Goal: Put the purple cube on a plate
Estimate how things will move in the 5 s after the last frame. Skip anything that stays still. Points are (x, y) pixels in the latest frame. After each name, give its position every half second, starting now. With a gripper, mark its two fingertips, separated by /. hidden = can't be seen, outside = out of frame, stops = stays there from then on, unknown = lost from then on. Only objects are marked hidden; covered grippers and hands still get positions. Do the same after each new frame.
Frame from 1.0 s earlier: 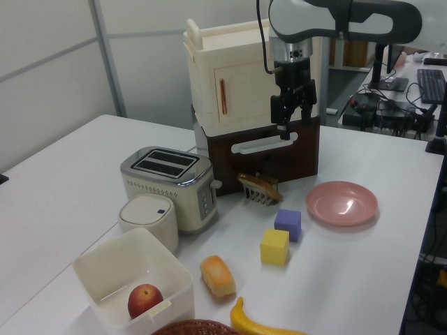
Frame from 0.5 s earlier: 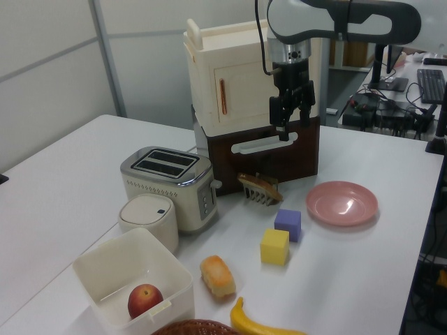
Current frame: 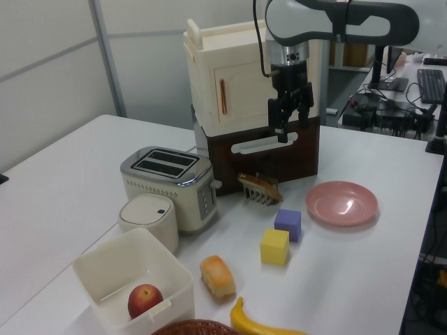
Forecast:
purple cube: (288, 225) (288, 225) (288, 225) (288, 225) (288, 225) (288, 225) (288, 225) (289, 220) (297, 195) (321, 191) (338, 189)
gripper: (303, 129)/(284, 142) (301, 131)/(282, 145) (299, 136)/(280, 150) (284, 154)/(266, 170) (277, 187)/(262, 204) (292, 186)/(282, 204) (299, 201)/(293, 220) (294, 217)/(290, 233) (301, 191)/(297, 202) (327, 187)/(322, 197) (346, 185)/(341, 195)

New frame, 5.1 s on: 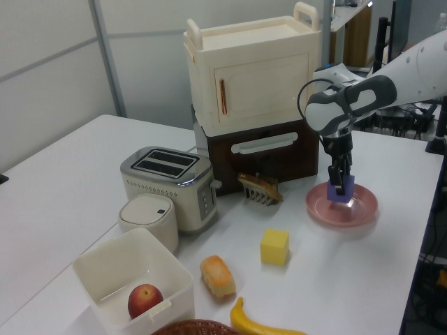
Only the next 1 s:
gripper: (347, 184)/(342, 195) (341, 159)/(331, 174) (304, 147)/(289, 164)

